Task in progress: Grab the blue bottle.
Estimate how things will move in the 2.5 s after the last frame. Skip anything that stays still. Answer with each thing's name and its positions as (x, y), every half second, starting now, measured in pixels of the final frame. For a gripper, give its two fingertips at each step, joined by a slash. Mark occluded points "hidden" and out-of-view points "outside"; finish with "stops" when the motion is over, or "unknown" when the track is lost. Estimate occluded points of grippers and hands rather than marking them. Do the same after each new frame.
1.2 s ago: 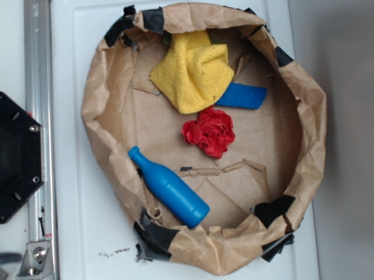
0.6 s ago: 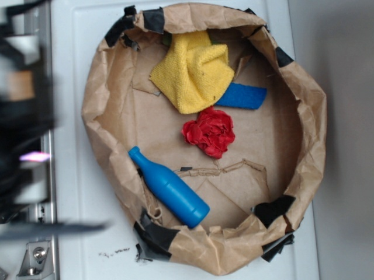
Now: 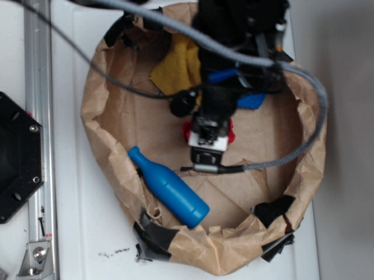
blue bottle: (172, 189) (172, 189) (176, 192) (179, 194) (184, 165) (189, 128)
red crumpled paper: (209, 132) (211, 133) (221, 134) (232, 135) hidden hidden
robot gripper: (218, 111)/(228, 67) (201, 170)/(219, 129) (194, 190)/(209, 155) (186, 210)/(199, 180) (194, 186)/(205, 154) (205, 153)/(213, 115)

